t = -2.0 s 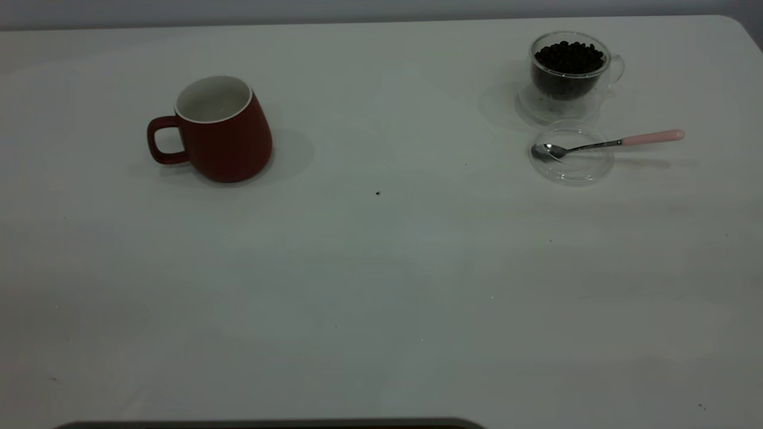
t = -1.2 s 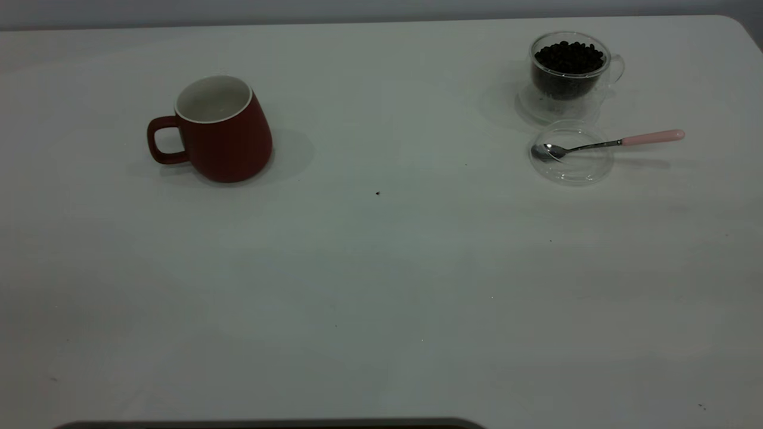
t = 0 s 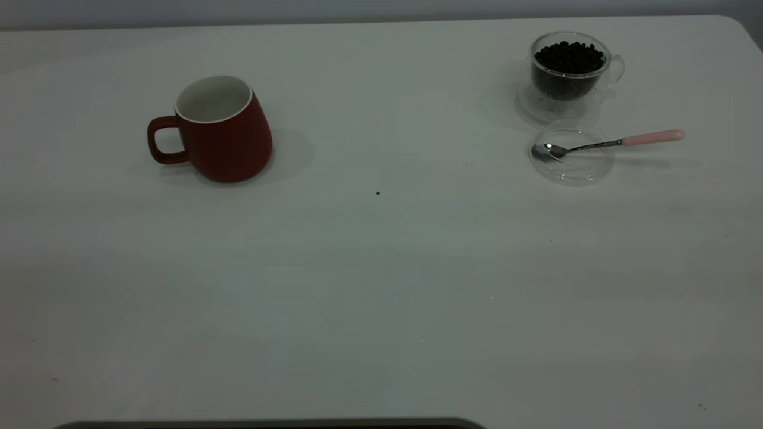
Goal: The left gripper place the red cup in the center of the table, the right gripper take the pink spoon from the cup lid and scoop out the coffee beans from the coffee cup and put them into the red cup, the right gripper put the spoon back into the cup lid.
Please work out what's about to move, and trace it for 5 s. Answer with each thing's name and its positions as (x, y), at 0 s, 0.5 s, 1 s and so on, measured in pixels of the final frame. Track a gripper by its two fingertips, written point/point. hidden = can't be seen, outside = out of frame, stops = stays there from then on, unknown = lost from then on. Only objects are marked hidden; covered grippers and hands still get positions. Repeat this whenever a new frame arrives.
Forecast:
red cup: (217, 130) (217, 130) (217, 130) (217, 130) (217, 130) (238, 133) (306, 132) (349, 126) stops
left gripper: outside outside (26, 91)/(37, 80) (99, 110)/(110, 102) (138, 137)/(148, 126) (184, 154)/(193, 140) (258, 154)/(265, 139) (299, 147)/(305, 132) outside outside outside

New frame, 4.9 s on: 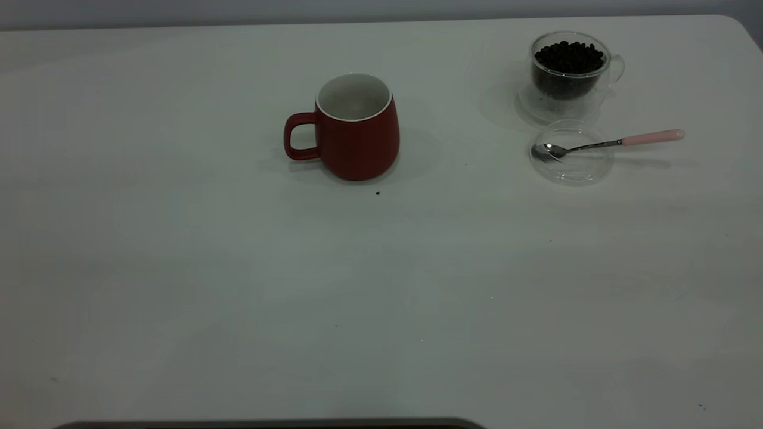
right gripper: outside outside outside outside outside (699, 0)/(712, 8) (702, 41)/(716, 60) (705, 87)/(721, 118) (668, 108)/(681, 142) (634, 125)/(647, 155) (629, 128)/(636, 144)

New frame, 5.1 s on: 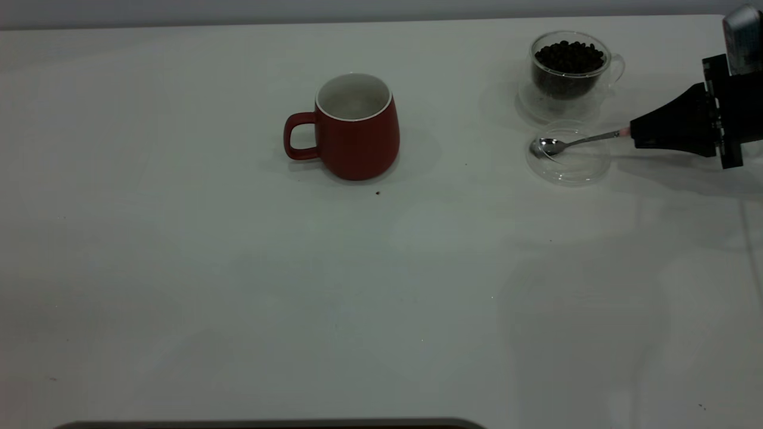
pink-handled spoon: (609, 136) (662, 66) (635, 6) (628, 41) (631, 36) (634, 30) hidden hidden hidden hidden (414, 22)
right gripper: (629, 127)/(634, 141) (691, 53)/(696, 66) (659, 0)/(665, 11) (648, 32)/(654, 45) (655, 26)/(659, 40) (662, 20)/(665, 34) outside outside outside outside (444, 10)/(450, 24)

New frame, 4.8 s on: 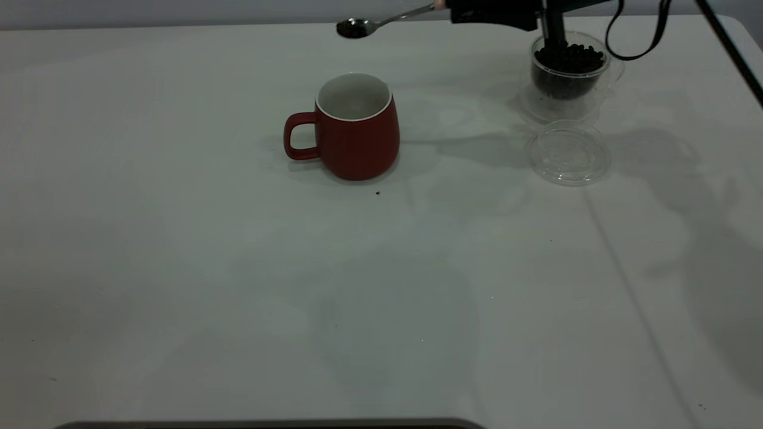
pink-handled spoon: (414, 12) (416, 43) (441, 29) (598, 46) (639, 105) (614, 125) (650, 118) (686, 111) (686, 113) (635, 128) (618, 135)
clear glass lid: (569, 154) (569, 154) (569, 154) (569, 154) (569, 154) (573, 153) (594, 151) (615, 148) (617, 148) (591, 150) (582, 151)
right gripper: (446, 1)/(452, 15) (439, 29)/(447, 42) (466, 8)/(475, 21) (631, 24)/(640, 39) (667, 87)/(676, 102) (644, 112)/(651, 126) (680, 105)/(687, 119) (716, 97)/(723, 112) (716, 99)/(723, 114) (662, 116)/(669, 130) (643, 122)/(655, 138)

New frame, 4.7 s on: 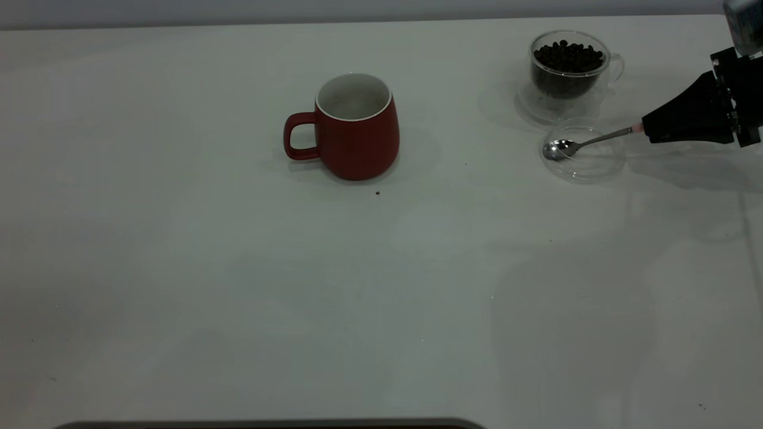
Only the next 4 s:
right gripper: (643, 122)/(650, 136) (643, 122)/(658, 139) (646, 110)/(667, 129) (657, 63)/(677, 81) (668, 15)/(688, 32) outside outside outside outside

